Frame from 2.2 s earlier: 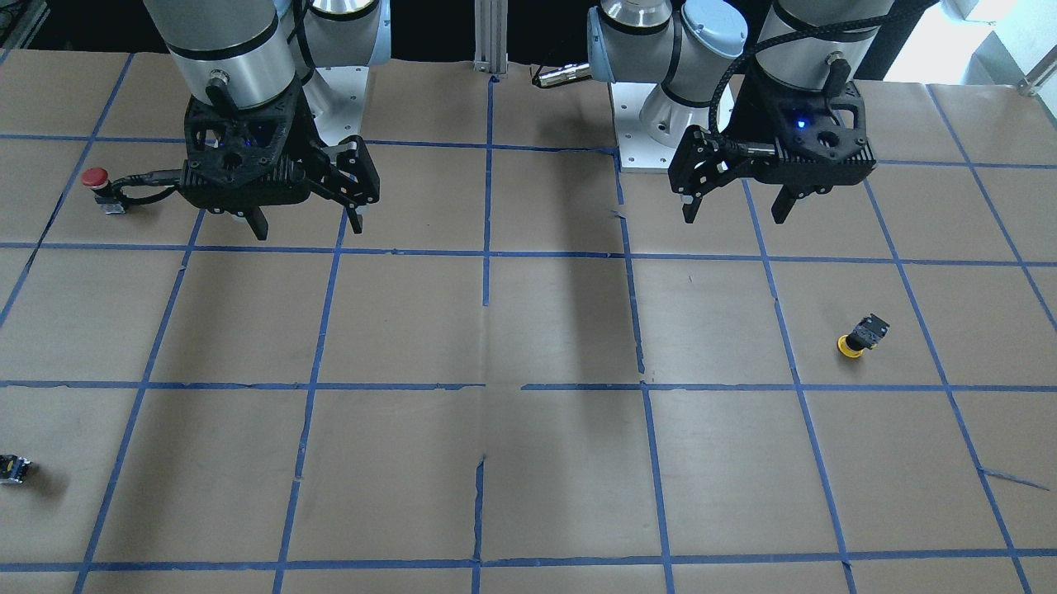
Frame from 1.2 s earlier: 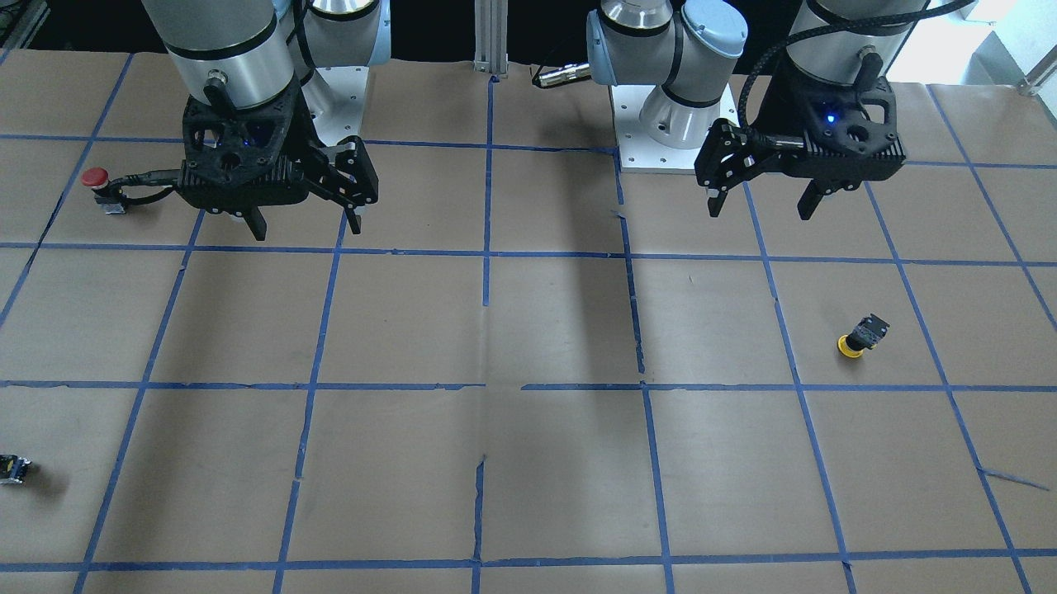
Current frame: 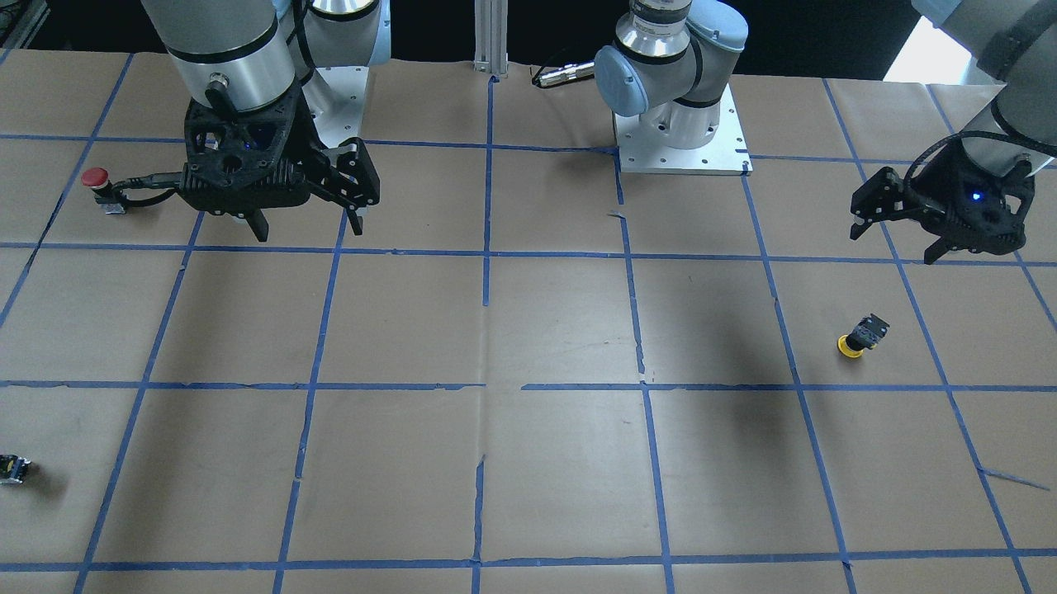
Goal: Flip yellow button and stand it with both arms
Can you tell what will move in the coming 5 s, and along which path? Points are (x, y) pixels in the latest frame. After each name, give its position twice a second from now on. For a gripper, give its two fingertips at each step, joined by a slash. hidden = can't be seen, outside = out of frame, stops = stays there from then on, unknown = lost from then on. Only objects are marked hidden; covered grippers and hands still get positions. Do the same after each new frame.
yellow push button: (862, 337) (862, 337) (862, 337) (862, 337) (862, 337) (862, 337) (862, 336) (863, 335) (864, 334) (779, 303) (676, 262)
robot's left gripper: (921, 258)/(854, 235) (902, 269)/(840, 243) (910, 299)/(850, 269) (919, 329)/(862, 297) (907, 337)/(853, 304) (900, 338)/(849, 305) (891, 340)/(845, 310) (878, 338)/(855, 323) (887, 336)/(863, 321) (804, 297)/(783, 278) (686, 260)/(672, 238)

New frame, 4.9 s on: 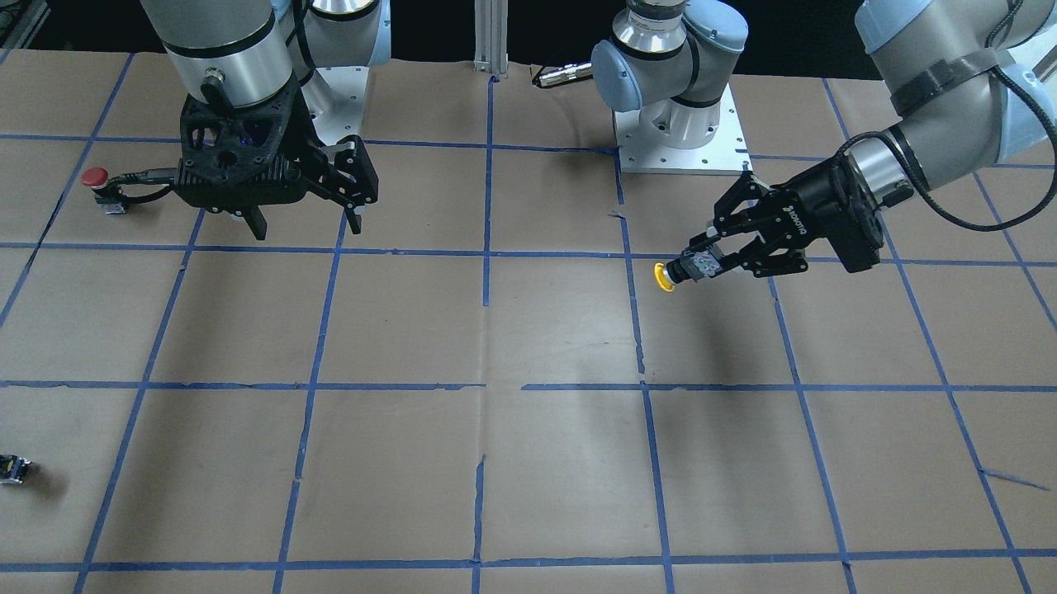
yellow push button: (687, 269) (609, 222) (554, 188) (515, 163) stops
robot's left gripper: (702, 268)/(686, 246) (621, 226)/(616, 199) (543, 187)/(543, 155) (530, 173)/(531, 141) stops
robot's right gripper: (351, 229)/(265, 233) (317, 231)/(243, 235) (400, 150)/(360, 170) (427, 127)/(405, 149) (452, 131)/(428, 152) (484, 128)/(457, 150) (487, 149)/(460, 171) (490, 154)/(470, 169) (490, 158)/(478, 166) (489, 158)/(479, 166) (489, 157)/(470, 170)

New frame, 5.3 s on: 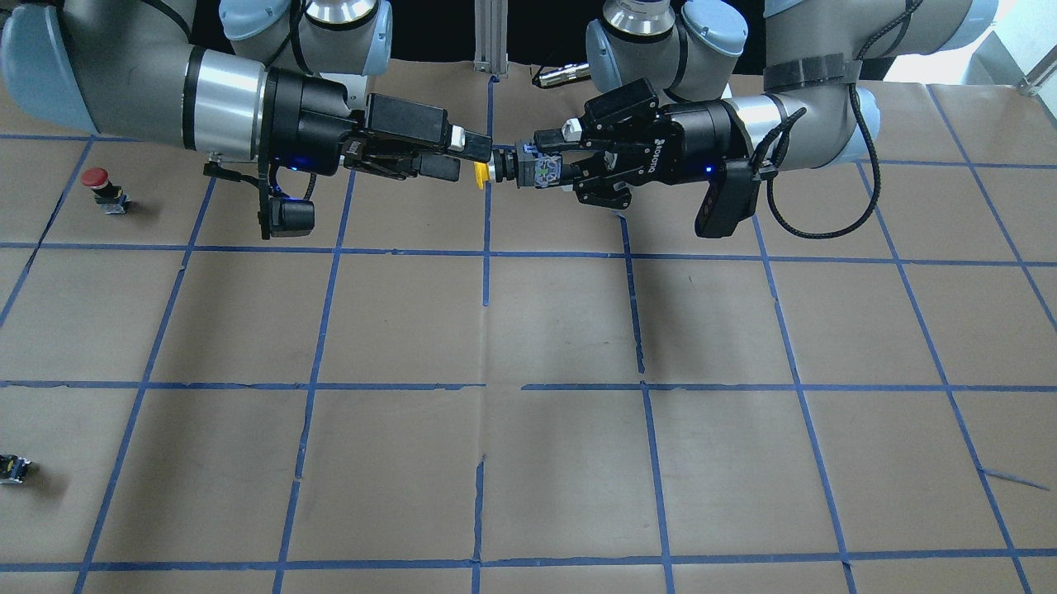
yellow push button: (517, 165) (517, 165) (517, 165) (517, 165) (510, 167) (455, 176) (324, 193) (207, 203) (124, 210) (68, 231) (20, 255)
robot's left gripper: (531, 176)/(534, 145) (531, 176)/(534, 145) (531, 176)/(534, 145) (531, 176)/(534, 145) (531, 177)/(534, 142) (543, 190)/(549, 120) (573, 208)/(559, 146) (677, 262)/(628, 225) (794, 230)/(716, 212) (769, 202)/(688, 192) (765, 203)/(683, 193)
robot's right gripper: (490, 150)/(461, 168) (520, 143)/(489, 160) (505, 159)/(487, 168) (498, 161)/(484, 167) (494, 161)/(480, 168) (453, 175)/(438, 182) (317, 190)/(288, 199) (218, 192)/(185, 211) (97, 188)/(70, 214) outside (11, 239)/(6, 262)

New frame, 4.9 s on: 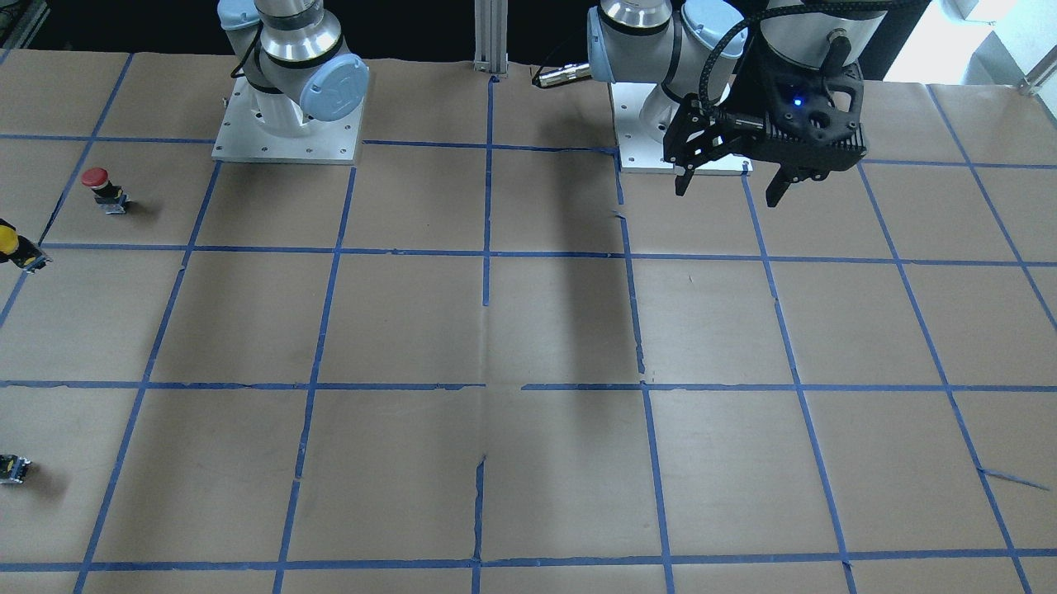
yellow push button: (20, 249) (18, 290) (40, 300) (64, 307) (61, 302) stops
robot's right gripper: (7, 235)/(0, 260) (8, 275)/(5, 295) (33, 293)/(32, 309) (54, 297)/(55, 312) (51, 287)/(54, 304) (44, 280)/(48, 313) (23, 242)/(14, 290) (56, 206)/(25, 270) (159, 205)/(111, 272) (222, 194)/(161, 253) (244, 180)/(173, 228)

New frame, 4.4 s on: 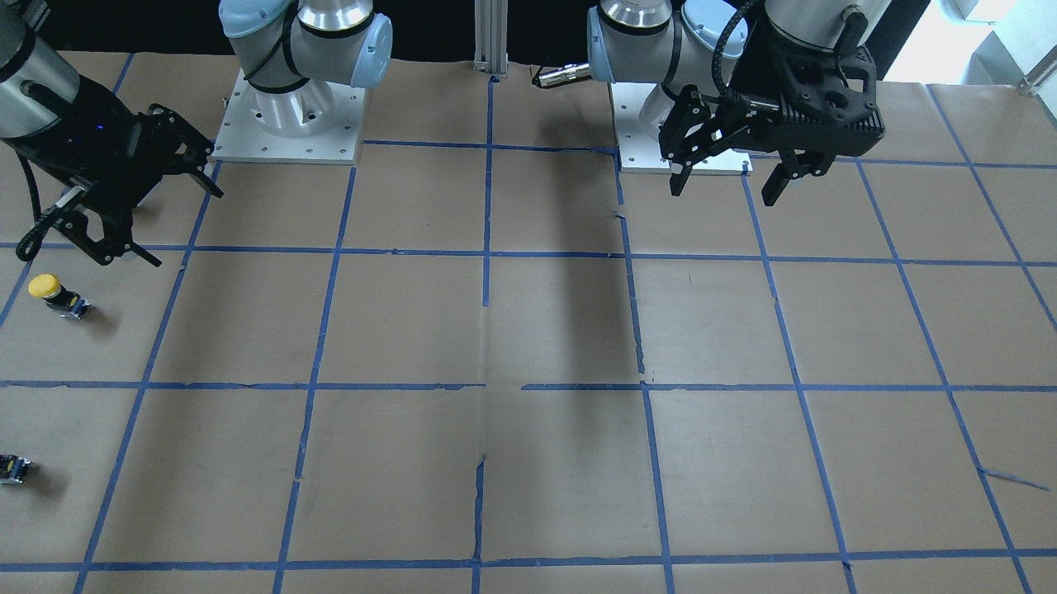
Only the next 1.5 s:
robot's right gripper: (214, 198)/(156, 260) (237, 183)/(168, 234) (270, 173)/(190, 208) (286, 184)/(196, 199)

